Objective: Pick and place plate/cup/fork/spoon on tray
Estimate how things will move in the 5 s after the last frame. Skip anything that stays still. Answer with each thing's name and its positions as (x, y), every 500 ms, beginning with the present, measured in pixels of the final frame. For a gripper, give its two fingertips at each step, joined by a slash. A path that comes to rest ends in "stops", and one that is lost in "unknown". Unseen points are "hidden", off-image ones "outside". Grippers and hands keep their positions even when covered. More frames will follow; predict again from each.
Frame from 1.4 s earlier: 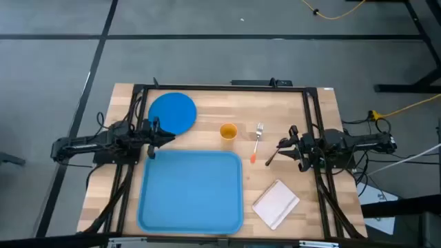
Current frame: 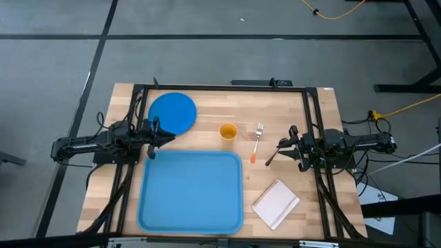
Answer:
robot's right gripper: (278, 152)/(277, 147) (280, 150)/(279, 146) (283, 140)/(281, 136) (297, 142)/(294, 136) (261, 150)/(262, 146) (280, 157)/(283, 155) (287, 151)/(291, 148) (286, 144)/(290, 142) (276, 143)/(280, 141) (266, 147)/(269, 146) (267, 148)/(271, 147)

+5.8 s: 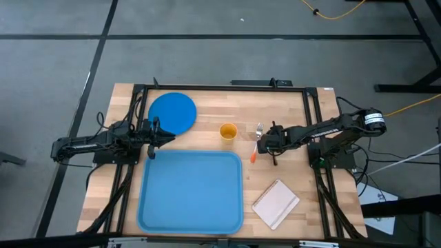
dark metal spoon: (270, 150) (253, 150) hidden hidden hidden hidden hidden (229, 194) stops
robot's right gripper: (271, 147)/(272, 147) (257, 149)/(257, 149) (228, 164)/(228, 163) (218, 189)/(219, 189) (228, 192)/(228, 192) (228, 192)/(230, 193) (230, 187)/(233, 187) (253, 161)/(255, 161) (268, 135)/(270, 135) (255, 137)/(257, 137) (255, 140)/(257, 140)

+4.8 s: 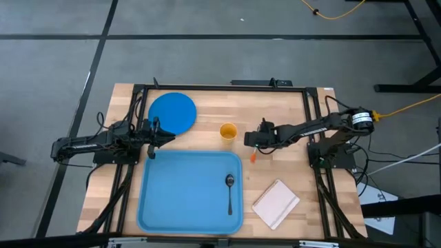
robot's right gripper: (255, 141)/(257, 141) (253, 142)/(255, 142) (256, 143)/(258, 143) (258, 138)/(260, 138) (259, 132)/(261, 132) (268, 148)/(271, 148) (259, 151)/(261, 151) (258, 147)/(261, 148) (257, 147)/(262, 148) (263, 145)/(268, 146) (261, 143)/(266, 144)

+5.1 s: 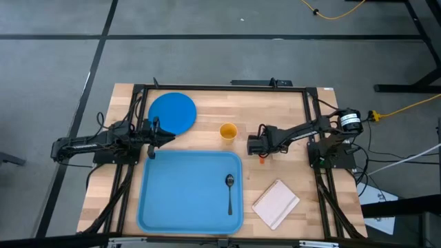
fork with orange handle: (263, 143) (262, 145) (256, 152) hidden (219, 192) (222, 197) (222, 197) hidden hidden (222, 198) (222, 198)
robot's right gripper: (262, 144)/(267, 145) (264, 146)/(264, 146) (252, 155)/(252, 155) (230, 181)/(230, 181) (217, 192)/(217, 192) (220, 197)/(221, 197) (221, 196)/(223, 196) (220, 192)/(223, 192) (223, 163)/(227, 162) (225, 142)/(228, 140) (245, 129)/(249, 127)

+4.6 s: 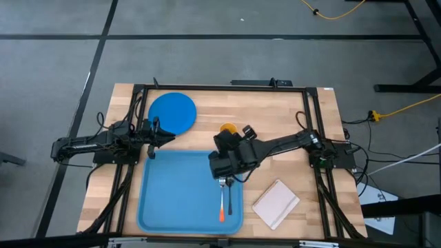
yellow cup: (229, 133) (229, 133) (229, 133) hidden hidden hidden hidden hidden hidden (218, 158) hidden
robot's right gripper: (225, 138)/(228, 136) (240, 128)/(243, 126) (227, 128)/(229, 126) (223, 133)/(226, 130) (219, 137)/(222, 132) (218, 140)/(224, 133) (220, 140)/(224, 135) (220, 136)/(221, 135) (213, 156)/(213, 155) (210, 165)/(210, 164) (212, 167)/(213, 166)

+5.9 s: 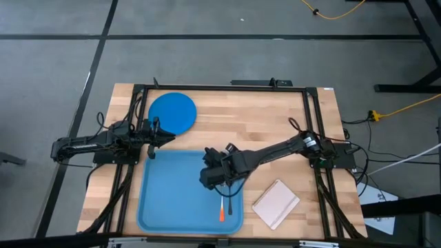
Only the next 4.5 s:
robot's right gripper: (211, 165)/(214, 161) (214, 171)/(218, 166) (210, 178)/(214, 174) (207, 180)/(211, 175) (205, 205)/(206, 199) (218, 196)/(217, 191) (242, 184)/(241, 179) (259, 169)/(258, 165) (267, 162)/(266, 158) (271, 155)/(271, 150)

